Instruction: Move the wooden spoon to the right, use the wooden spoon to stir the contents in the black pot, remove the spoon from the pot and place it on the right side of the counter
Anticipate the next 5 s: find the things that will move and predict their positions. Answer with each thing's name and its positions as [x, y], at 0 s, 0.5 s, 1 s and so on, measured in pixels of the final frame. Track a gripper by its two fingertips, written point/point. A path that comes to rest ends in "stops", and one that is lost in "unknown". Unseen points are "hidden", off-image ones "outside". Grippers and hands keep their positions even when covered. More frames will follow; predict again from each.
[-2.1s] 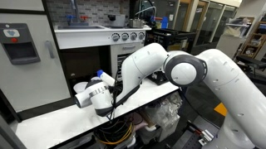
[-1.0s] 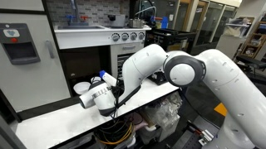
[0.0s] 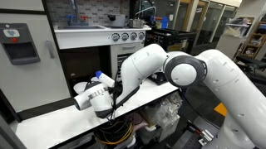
gripper: [122, 82]/[123, 82] [122, 82]/[123, 82] [125, 80]/[126, 80] [126, 79]/[127, 80] [124, 80]/[125, 81] [119, 82]/[121, 83] [119, 82]/[120, 83] [119, 80]/[121, 80] [120, 74]/[121, 74] [119, 67]/[121, 67] [118, 66]/[120, 66]

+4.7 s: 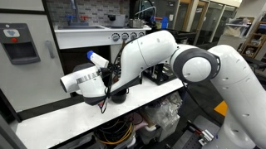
wooden spoon: [118, 77] [121, 75] [124, 74] [130, 79] [136, 84] [140, 83] [143, 81] [146, 82] [147, 84] [148, 86] [149, 88]
gripper: [118, 65]/[120, 65] [119, 67]/[120, 68] [123, 71]/[125, 72] [130, 79]/[132, 79] [136, 84]/[137, 85] [140, 82]/[141, 83] [145, 80]/[146, 81] [149, 81]/[150, 81] [147, 82]/[149, 83] [146, 85]/[148, 86] [148, 88]/[150, 89]

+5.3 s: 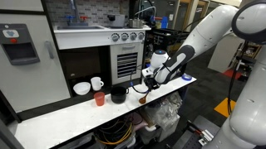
wooden spoon: [150, 89] [150, 90] [148, 89] [146, 90] [145, 92] [145, 93] stops
gripper: [149, 90]/[150, 91] [149, 91]/[150, 92] [147, 89]/[148, 90] [144, 92]/[146, 92] [144, 93]/[145, 94] [144, 94]/[145, 95] [142, 94]/[147, 96] [139, 89]/[149, 92] [137, 82]/[147, 86] [133, 83]/[140, 93] [136, 86]/[137, 97]

